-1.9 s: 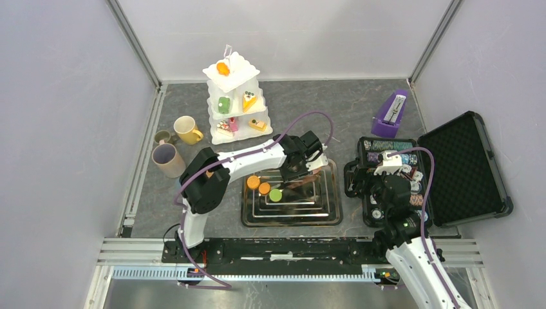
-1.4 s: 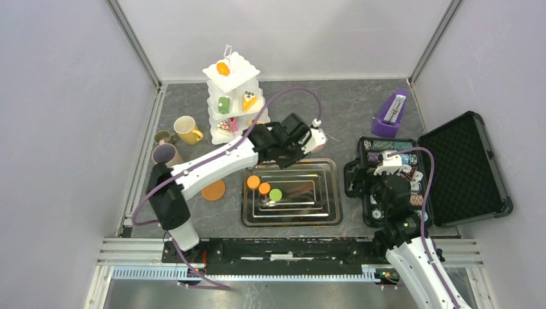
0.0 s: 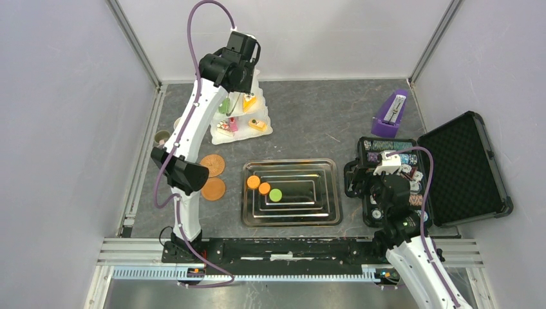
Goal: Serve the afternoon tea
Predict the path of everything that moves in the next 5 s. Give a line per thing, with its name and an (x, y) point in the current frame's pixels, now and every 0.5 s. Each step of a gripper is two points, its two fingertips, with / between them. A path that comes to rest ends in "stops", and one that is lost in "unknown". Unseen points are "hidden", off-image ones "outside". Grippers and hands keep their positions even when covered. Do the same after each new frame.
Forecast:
pink-tipped metal tongs: (240, 90) (240, 90) (236, 143) (240, 188) (242, 195) (245, 195) (246, 195) (247, 199) (246, 198) (248, 171) (236, 117)
orange macaron: (253, 182) (253, 182) (253, 182) (253, 182) (253, 182) hidden hidden hidden hidden hidden (239, 73)
robot's left gripper: (232, 85)/(244, 88) (234, 86)/(248, 89) (232, 146)/(246, 149) (231, 203)/(246, 206) (231, 195)/(247, 198) (233, 195)/(249, 199) (235, 197)/(251, 201) (234, 199)/(250, 204) (235, 199)/(248, 204) (243, 174)/(256, 177) (228, 110)/(241, 111)

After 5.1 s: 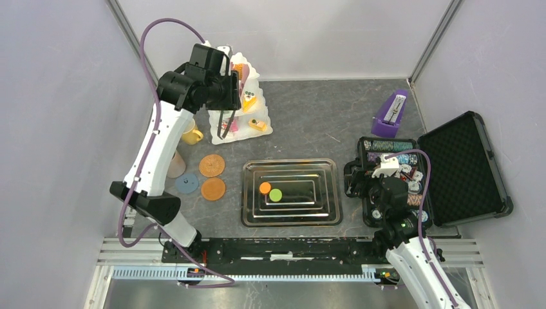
pink-tipped metal tongs: (233, 102) (226, 100) (229, 98) (235, 126) (246, 184) (250, 197) (253, 201) (252, 207) (252, 207) (237, 165) (219, 121)
robot's left gripper: (226, 105)/(239, 105) (218, 105)/(232, 104) (218, 103)/(235, 103) (221, 108)/(238, 108) (232, 191)/(248, 197) (241, 193)/(257, 201) (243, 198)/(258, 206) (239, 205)/(253, 213) (241, 206)/(251, 212) (245, 187)/(256, 193) (202, 121)/(216, 121)

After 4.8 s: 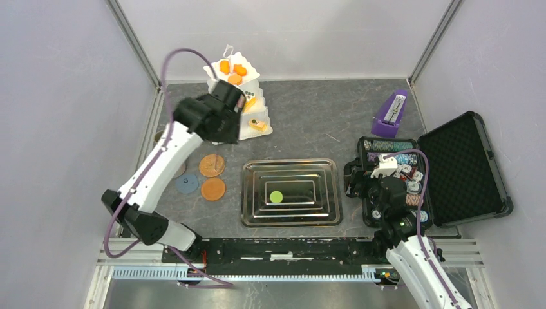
pink-tipped metal tongs: (226, 132) (207, 99) (214, 95) (215, 92) (208, 106) (227, 162) (257, 215) (258, 214) (260, 213) (233, 160) (218, 112)
robot's left gripper: (222, 139)/(235, 141) (200, 101)/(213, 100) (207, 100)/(219, 100) (204, 96)/(219, 96) (200, 96)/(216, 95) (227, 168)/(243, 173) (242, 211)/(257, 223) (248, 212)/(261, 222) (248, 214)/(259, 223) (243, 168)/(255, 173) (206, 112)/(220, 112)

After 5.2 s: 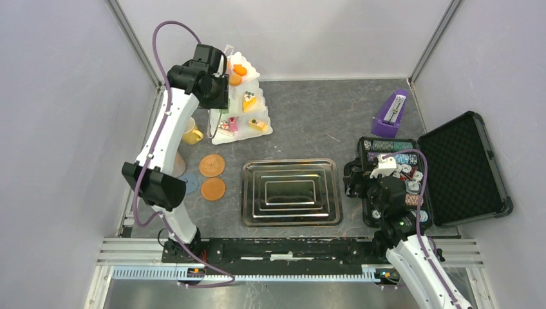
pink-tipped metal tongs: (220, 103) (221, 101) (219, 98) (249, 151) (264, 195) (263, 203) (261, 203) (261, 201) (264, 195) (267, 188) (267, 188)
steel tray: (291, 192) (291, 192) (291, 192) (291, 192) (291, 192) (291, 192) (291, 192) (291, 192) (291, 181) (290, 167) (288, 166)
robot's left gripper: (212, 107)/(225, 108) (210, 104)/(226, 105) (210, 102)/(225, 103) (227, 137)/(242, 141) (252, 191)/(263, 204) (248, 200)/(259, 213) (252, 184)/(268, 203) (247, 158)/(269, 175) (232, 163)/(254, 179) (234, 168)/(257, 181) (234, 192)/(248, 190)
robot's right gripper: (344, 177)/(367, 176) (344, 178)/(367, 177) (344, 178)/(367, 177) (344, 178)/(367, 177) (341, 179)/(363, 177) (335, 175)/(356, 170) (327, 176)/(349, 170) (336, 174)/(349, 172) (320, 150)/(332, 148) (308, 115)/(327, 108) (309, 158)/(329, 149)

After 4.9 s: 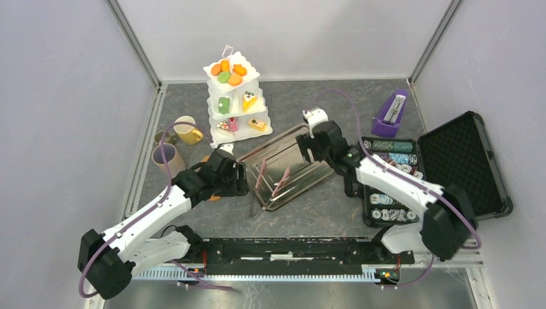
pink-tipped metal tongs: (267, 188) (268, 187) (285, 174) (301, 165) (306, 162) (309, 162) (318, 157) (332, 149) stops
steel tray: (288, 166) (289, 166) (293, 158) (295, 150) (295, 148) (295, 146) (301, 139) (311, 132) stops
woven orange coaster: (212, 166) (212, 166) (212, 166) (212, 166) (212, 166) (212, 166) (212, 166) hidden hidden (224, 160) (246, 155)
robot's left gripper: (232, 190)/(249, 189) (249, 196)/(255, 195) (272, 186)/(277, 185) (295, 175)/(300, 173) (261, 165)/(277, 162) (207, 163)/(229, 157) (217, 166)/(240, 162) (229, 171)/(252, 168) (210, 167)/(227, 158) (215, 166)/(223, 159) (248, 157)/(256, 152)
robot's right gripper: (306, 150)/(327, 141) (318, 192)/(336, 186) (315, 170)/(329, 167) (326, 152)/(345, 148) (298, 173)/(314, 164) (254, 180)/(267, 166) (293, 176)/(300, 171) (314, 170)/(326, 163) (305, 174)/(321, 164) (307, 185)/(322, 176) (308, 185)/(323, 176)

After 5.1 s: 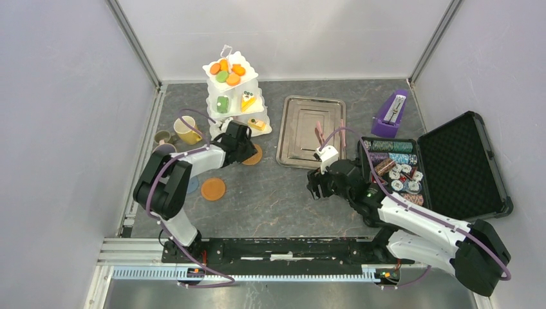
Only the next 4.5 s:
pink mug: (168, 160) (168, 160) (169, 160) (169, 160) (171, 160) (173, 157) (186, 151) (244, 151) (253, 148) (256, 148)
robot's left gripper: (250, 156)/(257, 152) (258, 155)/(266, 151) (213, 130)/(235, 120) (152, 159)/(169, 139) (160, 178)/(167, 162) (164, 169)/(164, 169) (173, 150)/(173, 150) (231, 148)/(231, 148) (238, 145)/(238, 145) (244, 143)/(244, 143)

